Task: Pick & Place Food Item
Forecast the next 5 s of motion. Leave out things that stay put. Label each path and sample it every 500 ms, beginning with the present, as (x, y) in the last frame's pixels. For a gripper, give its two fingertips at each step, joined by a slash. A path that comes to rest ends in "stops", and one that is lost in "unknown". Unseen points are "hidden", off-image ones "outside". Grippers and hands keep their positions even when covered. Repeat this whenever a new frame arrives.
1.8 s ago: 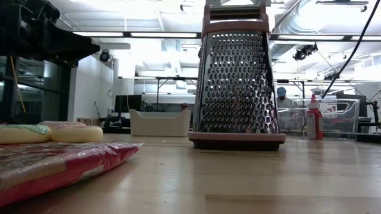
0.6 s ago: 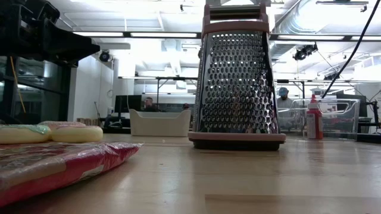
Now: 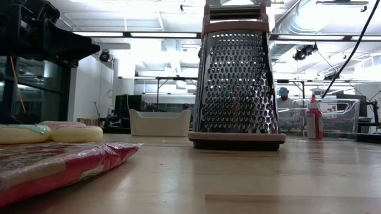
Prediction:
pink squeeze bottle: hidden hidden hidden hidden hidden hidden (339, 65) (320, 67) (304, 72) (302, 76) (307, 78)
robot's right gripper: outside outside outside outside outside outside (354, 48)/(355, 52) (316, 50)/(319, 53) (303, 59)/(308, 61) (302, 63)/(308, 64) (311, 65)/(318, 66)

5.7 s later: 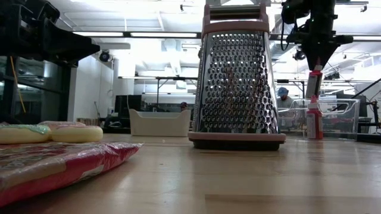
pink squeeze bottle: (314, 81) (305, 94) (295, 106) (294, 114) (295, 119) stops
robot's right gripper: (312, 69)/(318, 69) (306, 80)/(312, 80) (291, 93)/(297, 92) (293, 105)/(299, 105) (290, 108)/(297, 107) (289, 108)/(298, 108) (288, 106)/(298, 106) (286, 90)/(297, 92) (290, 82)/(300, 85) (303, 72)/(307, 76) (323, 54)/(323, 62)

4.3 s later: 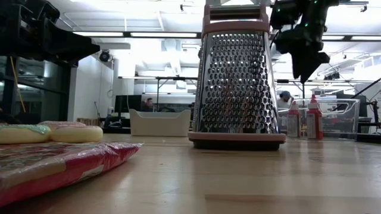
robot's right gripper: (295, 77)/(301, 81) (313, 59)/(315, 66) (343, 45)/(340, 54) outside outside outside outside outside outside outside outside

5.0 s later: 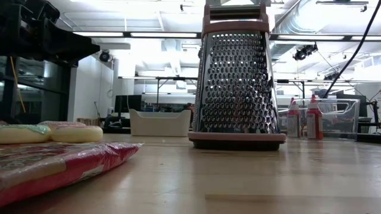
red squeeze bottle: hidden hidden hidden hidden hidden hidden hidden hidden (352, 34) (317, 51) (304, 67)
robot's right gripper: outside outside outside outside outside outside outside outside (367, 11)/(366, 18) (318, 33)/(321, 36) (293, 51)/(298, 53)

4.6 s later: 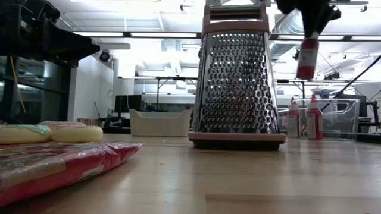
red squeeze bottle: (308, 55) (303, 70) (298, 84) (293, 98) (288, 111) (285, 117) stops
robot's right gripper: (310, 38)/(314, 41) (288, 53)/(293, 55) (290, 69)/(296, 69) (289, 87)/(295, 87) (283, 101)/(288, 101) (280, 108)/(286, 108) (279, 109)/(287, 109) (277, 109)/(286, 109) (277, 109)/(286, 109) (277, 99)/(286, 100) (280, 75)/(289, 77)

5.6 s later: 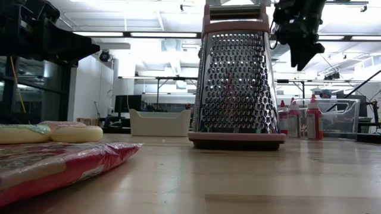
robot's right gripper: (292, 66)/(297, 69) (295, 48)/(298, 54) (299, 32)/(300, 41) (324, 15)/(323, 28) (376, 21)/(379, 35) outside outside outside outside outside outside

